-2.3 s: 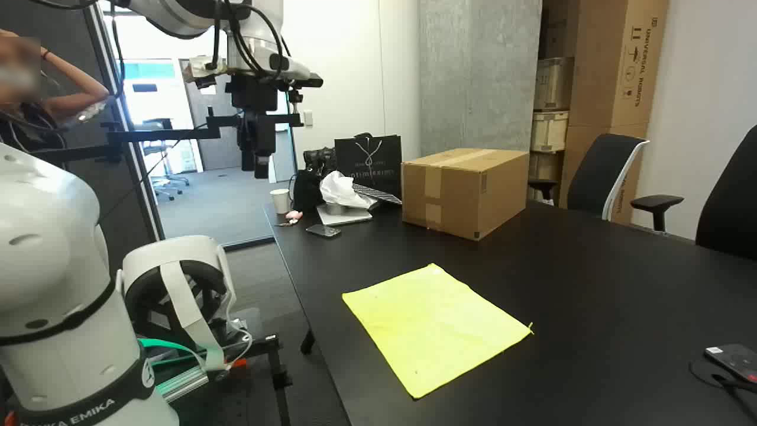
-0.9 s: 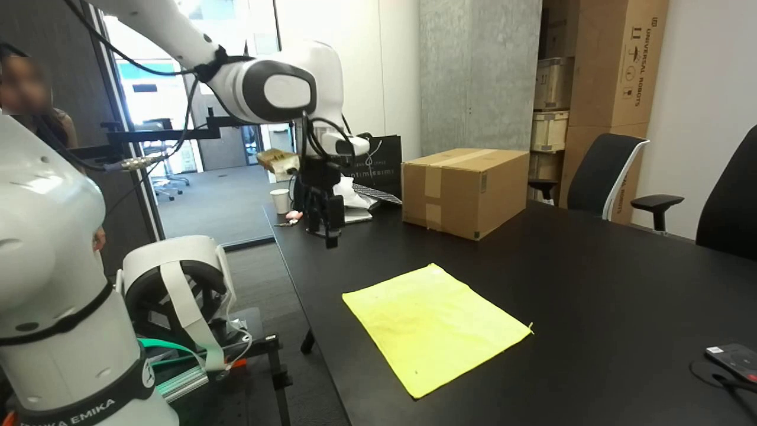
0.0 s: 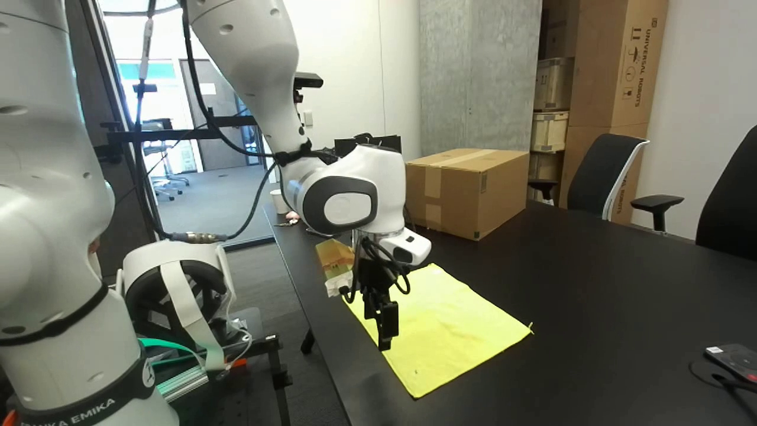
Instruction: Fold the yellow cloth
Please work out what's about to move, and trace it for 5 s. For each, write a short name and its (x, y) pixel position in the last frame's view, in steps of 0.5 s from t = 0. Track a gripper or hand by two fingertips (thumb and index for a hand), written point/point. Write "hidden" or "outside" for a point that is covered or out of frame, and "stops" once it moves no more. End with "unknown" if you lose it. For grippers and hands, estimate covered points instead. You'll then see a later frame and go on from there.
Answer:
yellow cloth: (434, 325) (434, 325) (434, 325) (434, 325) (434, 325) (434, 324) (434, 321) (436, 318) (443, 314) (454, 310) (464, 309)
hand on the left: (95, 245)/(92, 253) outside outside outside outside outside (96, 246)/(93, 253) (113, 243)/(116, 251) (131, 240)/(137, 249) (139, 238)/(145, 246) (141, 236)/(147, 243)
gripper: (385, 347)/(370, 319) (402, 371)/(387, 339) (423, 389)/(408, 354) (435, 406)/(416, 367) (436, 408)/(417, 369) (431, 393)/(415, 366) (421, 378)/(417, 372) (424, 367)/(422, 364) (447, 324)/(445, 322) (474, 301)/(472, 299) (497, 307)/(496, 305)

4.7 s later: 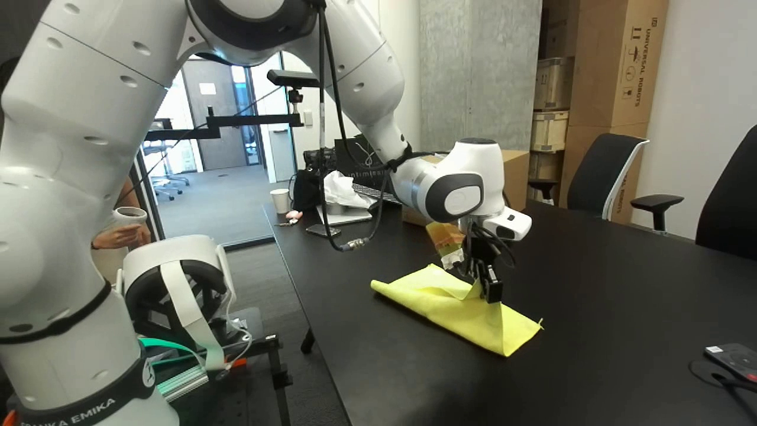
hand on the left: (141, 237)/(147, 244) (142, 235)/(148, 243) outside outside (112, 239)/(115, 248) (114, 237)/(116, 245) outside outside outside outside outside
hand on the right: (123, 226)/(141, 227) (127, 215)/(142, 216) (118, 205)/(131, 206) outside outside (122, 175)/(136, 178) (124, 178)/(139, 182) (123, 183)/(138, 186) stops
gripper: (486, 302)/(485, 300) (505, 306)/(503, 303) (529, 287)/(520, 272) (492, 289)/(478, 272) (433, 285)/(416, 276) (396, 281)/(378, 276) (383, 279)/(365, 275) (390, 282)/(371, 281) (399, 282)/(381, 282) stops

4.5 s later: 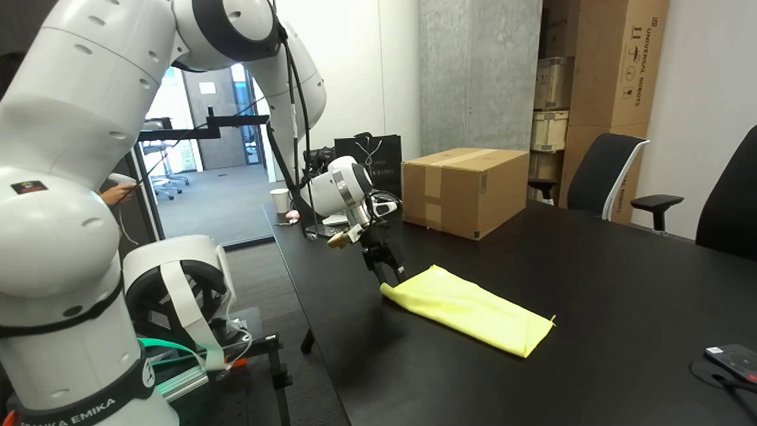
hand on the left: outside outside (115, 232)/(117, 240) (115, 234)/(117, 243) (115, 237)/(119, 245) (115, 236)/(119, 244) (117, 235)/(122, 243) (121, 234)/(126, 242) (128, 233)/(133, 241) (137, 232)/(143, 241) (141, 234)/(147, 242)
hand on the right: (122, 185)/(136, 187) (122, 185)/(136, 188) (122, 186)/(136, 188) (122, 188)/(136, 190) (123, 188)/(138, 189) (132, 182)/(147, 184) (144, 176)/(158, 178) (162, 172)/(175, 174) (187, 176)/(200, 176) (207, 188)/(220, 188) (216, 192)/(231, 191)
gripper: (403, 281)/(385, 283) (399, 283)/(381, 285) (401, 285)/(383, 287) (408, 284)/(390, 287) (404, 292)/(394, 293) (395, 296)/(395, 296) (405, 277)/(405, 277) (416, 255)/(416, 255) (434, 231)/(434, 231) (456, 236)/(455, 235) (479, 244)/(477, 244)

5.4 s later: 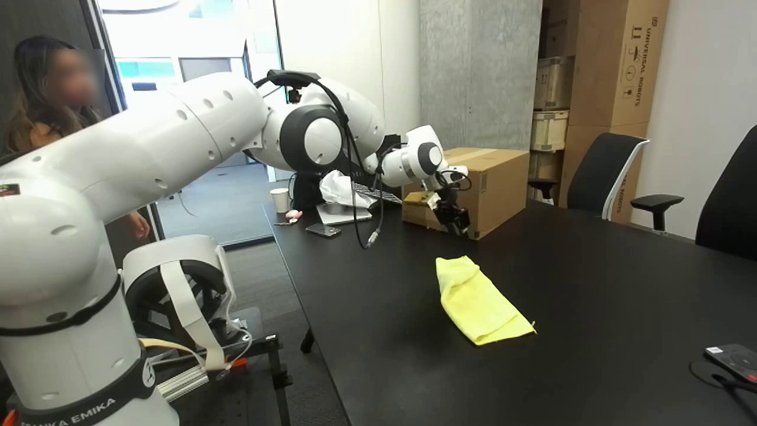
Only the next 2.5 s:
hand on the left: (137, 232)/(144, 239) (132, 227)/(137, 235) (128, 227)/(133, 236) (114, 233)/(119, 242) (106, 239)/(112, 248) (106, 243)/(111, 252)
gripper: (467, 238)/(456, 236) (441, 224)/(423, 222) (417, 219)/(401, 214) (386, 214)/(375, 205) (362, 224)/(349, 215) (350, 249)/(332, 234)

